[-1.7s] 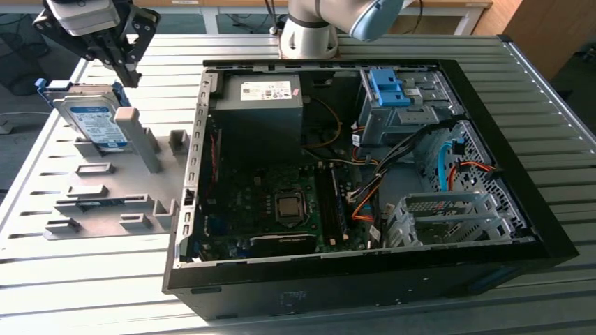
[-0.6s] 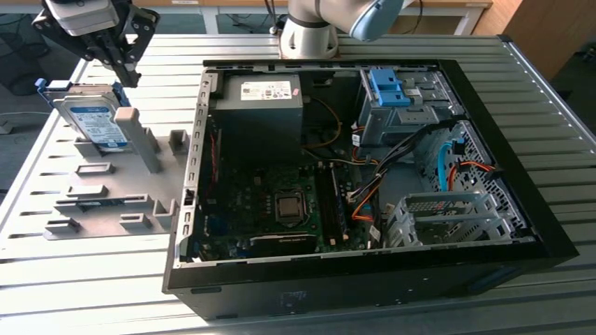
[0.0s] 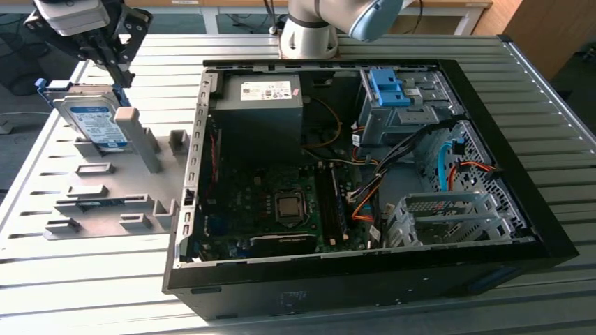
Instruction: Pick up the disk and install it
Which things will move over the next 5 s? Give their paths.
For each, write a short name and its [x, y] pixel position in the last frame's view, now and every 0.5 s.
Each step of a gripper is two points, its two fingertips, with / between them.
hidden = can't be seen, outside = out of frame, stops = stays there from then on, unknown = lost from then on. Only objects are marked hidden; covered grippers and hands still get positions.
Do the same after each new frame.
gripper: [132, 88]/[132, 88] [122, 88]/[121, 88] [119, 88]/[119, 88] [119, 88]/[119, 88] [118, 87]/[118, 87] [109, 84]/[109, 84] [100, 82]/[99, 82] [91, 80]/[90, 80] [80, 79]/[80, 79] [67, 78]/[67, 78] [57, 76]/[57, 76]

